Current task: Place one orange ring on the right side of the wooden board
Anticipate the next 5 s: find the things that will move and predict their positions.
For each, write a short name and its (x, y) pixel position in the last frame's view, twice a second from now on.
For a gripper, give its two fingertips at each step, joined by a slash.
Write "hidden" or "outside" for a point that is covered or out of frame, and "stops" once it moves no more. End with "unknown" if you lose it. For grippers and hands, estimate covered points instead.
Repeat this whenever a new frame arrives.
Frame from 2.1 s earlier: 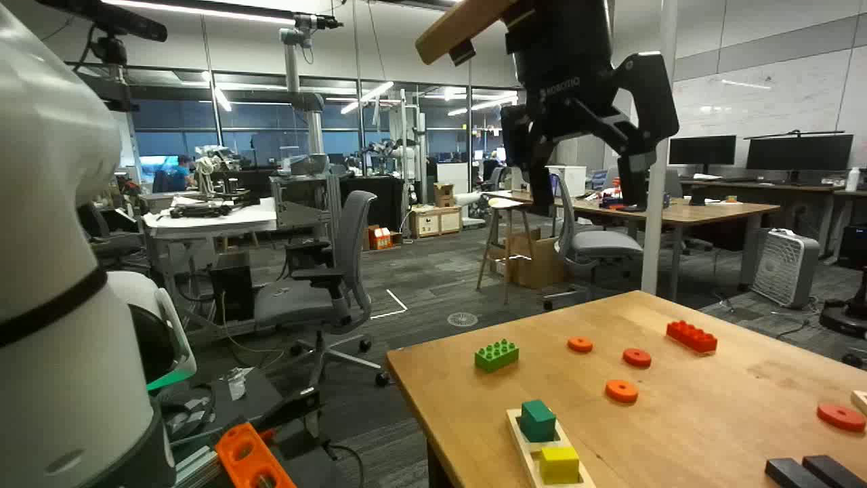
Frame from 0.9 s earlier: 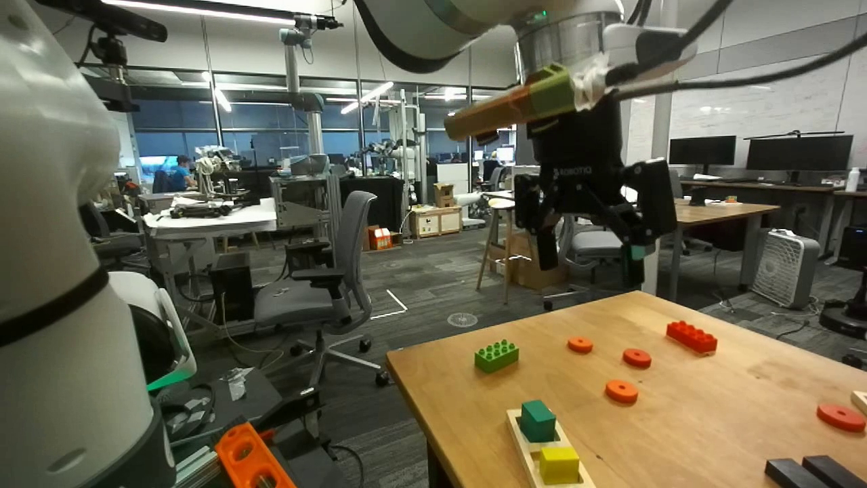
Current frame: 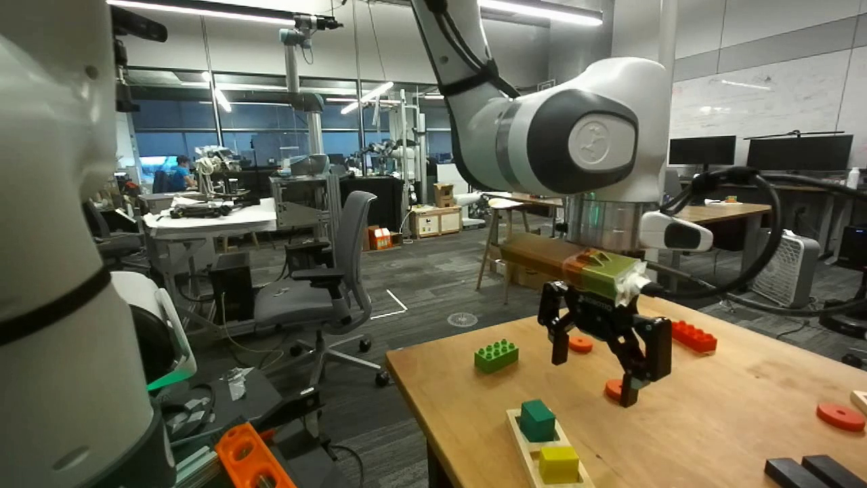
orange ring: (620, 390) (620, 390) (620, 390) (620, 390) (629, 384) (673, 367) (717, 350) (767, 340) hidden hidden hidden
gripper: (626, 402)/(561, 365) (632, 408)/(571, 374) (649, 402)/(586, 370) (647, 401)/(596, 375) (638, 394)/(611, 380) (649, 389)/(622, 376) (703, 351)/(678, 339) (828, 348)/(796, 330) outside outside outside

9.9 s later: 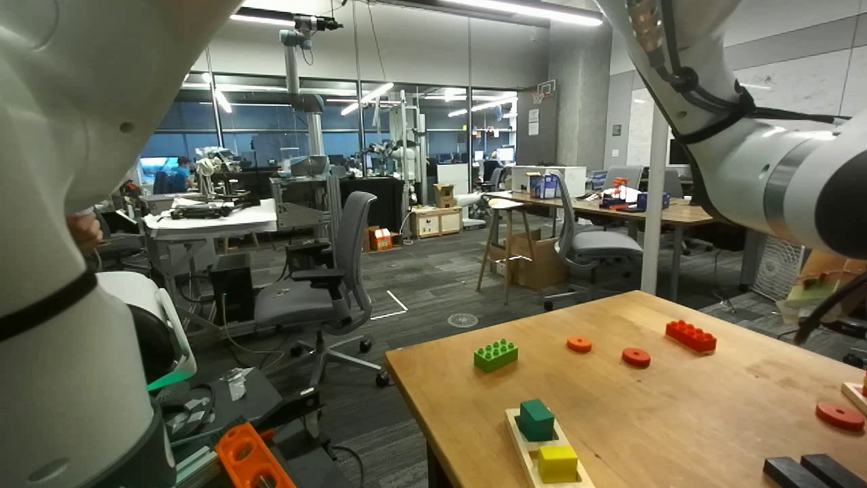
gripper: outside outside outside outside outside (851, 438)/(845, 386) (827, 312)/(801, 276) (687, 221)/(663, 217) (641, 123)/(603, 139) (615, 64)/(568, 88) (607, 82)/(548, 103)

